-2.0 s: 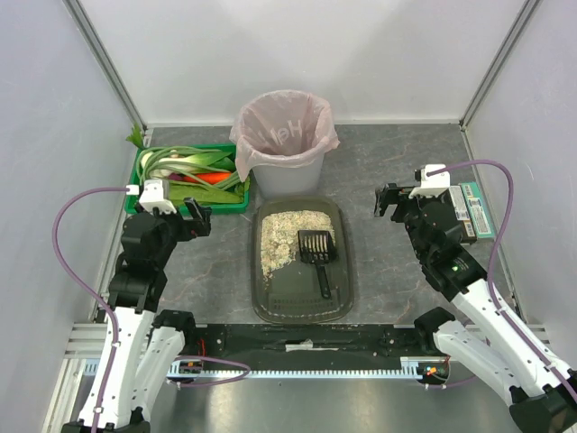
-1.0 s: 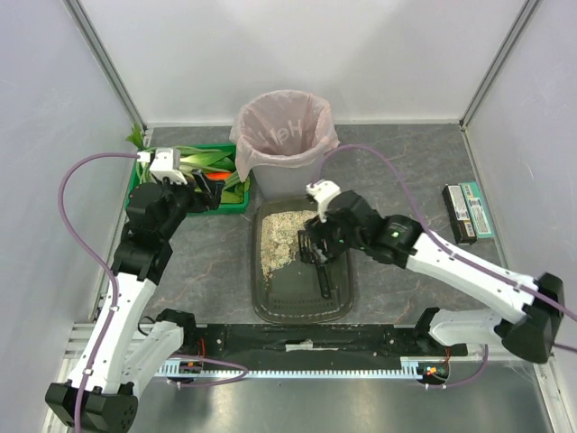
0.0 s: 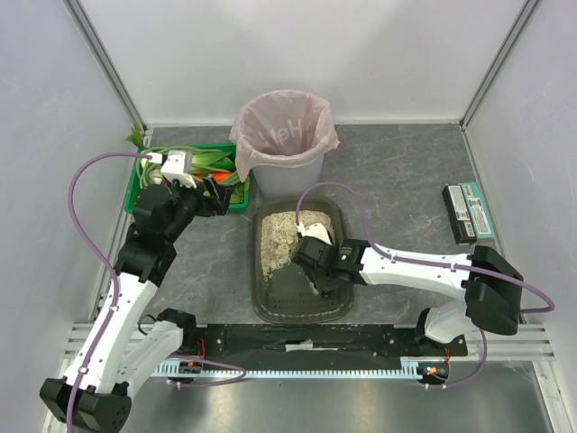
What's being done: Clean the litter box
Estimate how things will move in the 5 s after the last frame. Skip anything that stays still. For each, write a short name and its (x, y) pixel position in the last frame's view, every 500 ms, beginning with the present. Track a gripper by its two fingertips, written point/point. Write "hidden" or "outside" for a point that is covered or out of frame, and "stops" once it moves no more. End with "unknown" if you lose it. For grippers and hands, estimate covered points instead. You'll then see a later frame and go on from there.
black slotted litter scoop: (316, 257) (309, 255) (303, 253) (297, 251) (289, 252) (291, 244) (291, 243) (287, 238) (283, 233) stops
robot's left gripper: (209, 183)/(233, 185) (213, 184)/(237, 188) (222, 188)/(246, 194) (254, 204)/(275, 214) (266, 214)/(284, 223) (277, 222)/(281, 224) (281, 223)/(281, 223) (269, 221)/(269, 221) stops
robot's right gripper: (317, 286)/(330, 279) (318, 284)/(326, 280) (320, 279)/(327, 275) (320, 275)/(327, 270) (315, 276)/(321, 270) (316, 270)/(322, 264) (309, 272)/(326, 254) (308, 263)/(332, 241) (302, 266)/(322, 243) (297, 263)/(314, 244) (303, 253)/(311, 245)

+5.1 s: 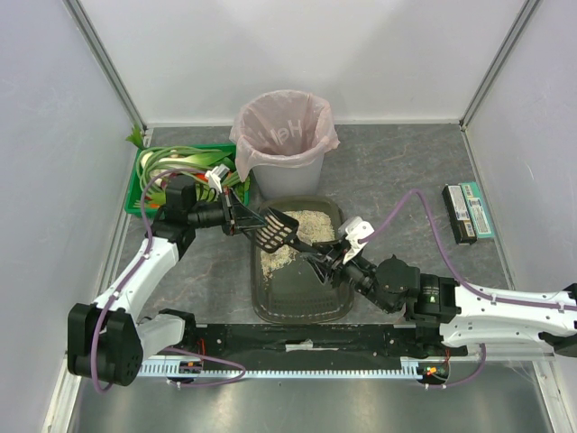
black slotted litter scoop: (281, 234) (281, 235) (292, 233) (307, 234) (314, 241) (320, 248) (314, 253) (306, 255) (302, 253) (306, 252) (320, 249)
robot's left gripper: (267, 223)/(267, 223) (266, 225)/(266, 225) (260, 230)/(268, 225) (248, 217)/(264, 216) (232, 211)/(255, 214) (237, 218)/(260, 222) (247, 217)/(267, 222) (254, 225)/(270, 230) (255, 231)/(269, 235) stops
robot's right gripper: (302, 253)/(312, 244) (303, 249)/(309, 243) (309, 247)/(316, 241) (322, 246)/(329, 242) (318, 245)/(326, 241) (318, 250)/(326, 247) (316, 251)/(324, 248) (302, 259)/(310, 256) (301, 260)/(309, 257) (304, 248)/(312, 246) (318, 246)/(326, 244)

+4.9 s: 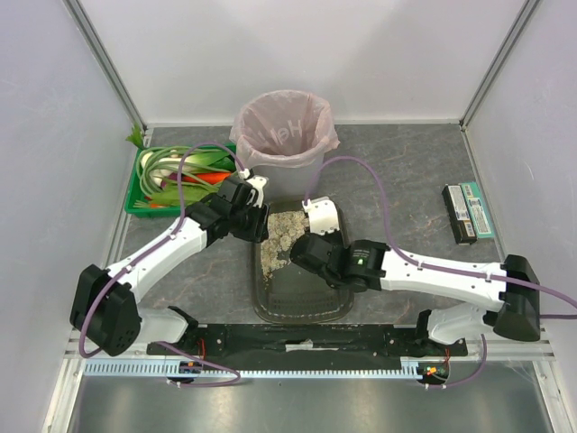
black slotted litter scoop: (319, 249) (317, 247) (305, 249) (298, 250) (298, 249) (301, 248) (306, 246) (310, 244) (308, 247) (300, 255) (311, 253)
beige litter clumps: (287, 237) (287, 237) (287, 237) (286, 236) (286, 233) (287, 231) (293, 231) (300, 230) (298, 234) (291, 243) (303, 241)
robot's right gripper: (318, 245)/(326, 243) (313, 257)/(321, 254) (300, 256)/(307, 253) (299, 253)/(306, 250) (300, 256)/(307, 253) (301, 255)/(308, 252) (315, 263)/(322, 260) (323, 265)/(330, 261) (317, 250)/(324, 246) (314, 271)/(320, 267) (325, 273)/(332, 269)

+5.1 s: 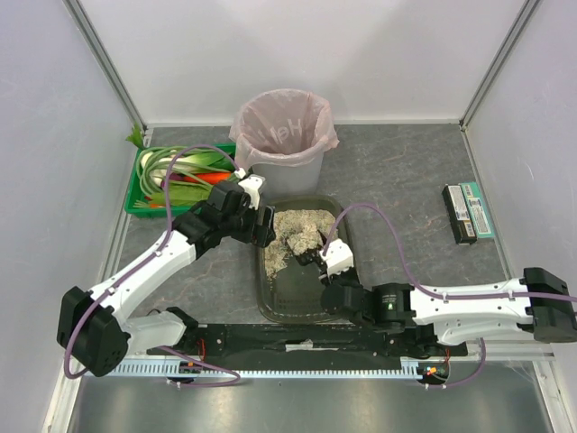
black slotted litter scoop: (312, 253) (316, 254) (314, 254) (314, 254) (315, 251) (311, 255) (306, 259) (320, 248) (323, 242) stops
beige litter clumps: (304, 241) (308, 241) (306, 242) (306, 242) (307, 240) (301, 243) (296, 246) (308, 235) stops
robot's left gripper: (250, 227)/(274, 236) (249, 225)/(273, 234) (249, 224)/(273, 233) (247, 222)/(272, 232) (246, 220)/(271, 229) (246, 220)/(271, 229) (244, 220)/(269, 229) (241, 217)/(267, 225) stops

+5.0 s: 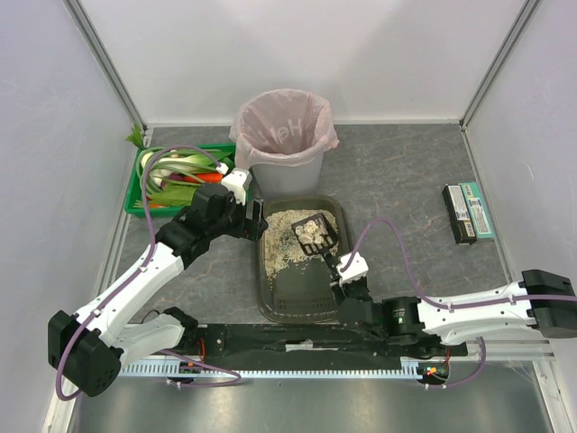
black slotted litter scoop: (320, 241) (314, 242) (310, 232) (306, 219) (299, 177) (292, 132) (300, 108) (301, 115) (303, 112) (303, 117) (301, 118)
beige litter clumps: (310, 232) (305, 235) (300, 224) (295, 211) (287, 168) (279, 122) (297, 98) (291, 111) (295, 115) (291, 128) hidden
robot's left gripper: (241, 216)/(266, 224) (241, 216)/(266, 224) (234, 212)/(260, 219) (222, 207)/(250, 212) stops
robot's right gripper: (330, 268)/(338, 265) (328, 268)/(334, 265) (330, 264)/(337, 260) (328, 249)/(336, 245) (314, 196)/(323, 192) (302, 140)/(310, 136) (309, 130)/(314, 123) (314, 142)/(316, 134) (319, 131)/(320, 124) (320, 136)/(319, 131) (314, 138)/(311, 134)

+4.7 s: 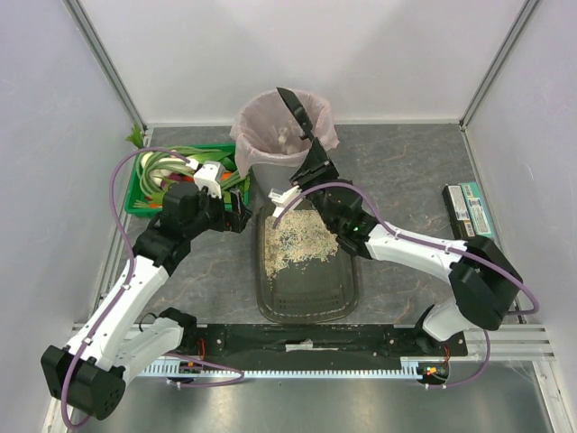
black slotted litter scoop: (301, 121) (300, 116) (300, 111) (332, 105) (341, 170) (334, 231) (319, 262) (307, 270) (294, 266) (287, 262) (285, 256)
robot's left gripper: (225, 206)/(251, 212) (225, 206)/(251, 212) (225, 206)/(251, 212) (225, 206)/(250, 212) (233, 213)/(258, 219) (246, 225)/(268, 231) (251, 227)/(272, 233) (255, 231)/(269, 235) (258, 233)/(270, 237) stops
robot's right gripper: (317, 143)/(314, 139) (313, 141)/(311, 138) (318, 145)/(317, 141) (365, 129)/(375, 124) (369, 194)/(378, 189) (361, 247)/(368, 242) (331, 268)/(337, 262) (318, 271)/(323, 265) (302, 266)/(308, 260) (301, 268)/(307, 263) (297, 268)/(304, 264)

